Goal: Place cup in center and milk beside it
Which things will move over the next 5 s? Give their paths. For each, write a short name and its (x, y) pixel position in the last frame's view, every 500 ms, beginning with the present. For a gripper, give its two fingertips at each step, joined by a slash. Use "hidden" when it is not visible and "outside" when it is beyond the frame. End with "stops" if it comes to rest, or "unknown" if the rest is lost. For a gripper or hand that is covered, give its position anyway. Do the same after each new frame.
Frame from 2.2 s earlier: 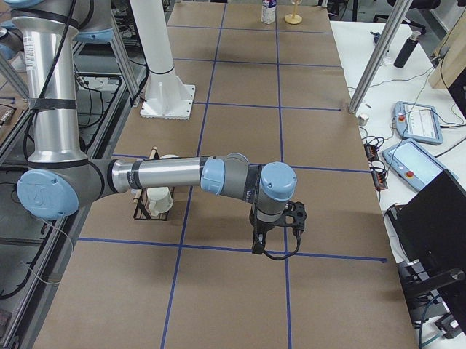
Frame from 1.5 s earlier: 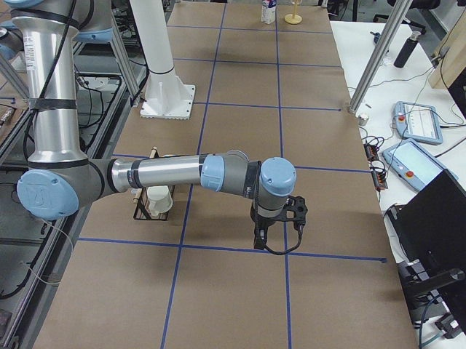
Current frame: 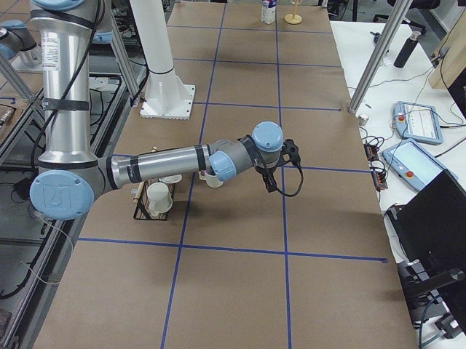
white mug: (213, 176) (213, 176) (213, 176) (213, 176) hidden hidden hidden hidden (277, 101) (277, 103) (277, 105)
right gripper: (271, 192)/(273, 189) (257, 191)/(259, 189) (243, 191)/(246, 188) (230, 191)/(232, 188) (236, 179)/(238, 176) (244, 167)/(246, 164) (258, 144)/(260, 141) (274, 116)/(276, 113) (285, 101)/(287, 98) (289, 100)/(291, 97) (293, 104)/(295, 100)

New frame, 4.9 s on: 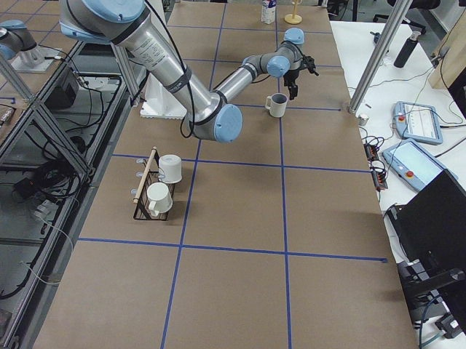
right gripper: (292, 100)/(294, 96) (297, 118)/(300, 115) (300, 134)/(304, 131) (300, 145)/(304, 142) (300, 155)/(304, 153) (300, 164)/(304, 161) stops

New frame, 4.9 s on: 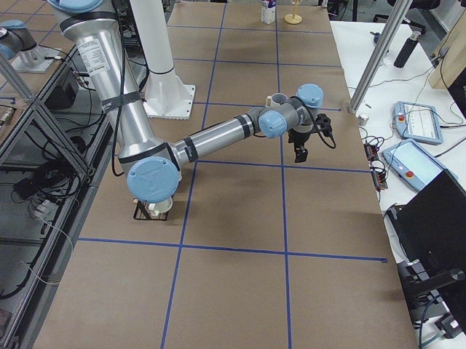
blue and white milk carton: (269, 11) (271, 10) (278, 7) (283, 9) (283, 23) (281, 42) (280, 61) (279, 73) (278, 79) (277, 85) (277, 85)
right gripper: (299, 163)/(303, 160) (299, 163)/(303, 160) (299, 163)/(303, 160) (299, 163)/(303, 161) (299, 165)/(303, 162) (299, 166)/(303, 163) (299, 167)/(303, 164) (299, 167)/(303, 164) (299, 167)/(303, 164) (299, 168)/(303, 165) (300, 181)/(304, 178)
left gripper: outside outside outside outside (284, 10)/(284, 7) (283, 28)/(283, 25) (282, 46)/(282, 43) (281, 58)/(281, 54) (280, 65)/(281, 62) (280, 71)/(281, 67) (284, 55)/(285, 51)

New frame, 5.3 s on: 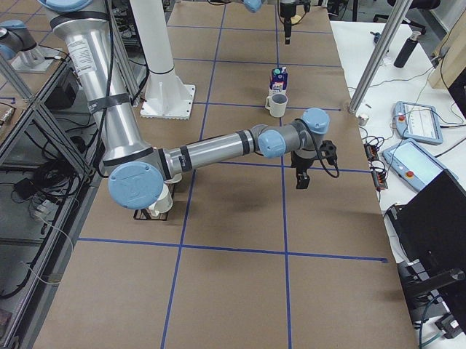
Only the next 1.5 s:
right gripper: (301, 189)/(304, 186) (292, 226)/(295, 223) (288, 235)/(291, 231) (285, 238)/(288, 235)
left gripper: (287, 44)/(288, 41) (283, 16)/(284, 14) outside outside

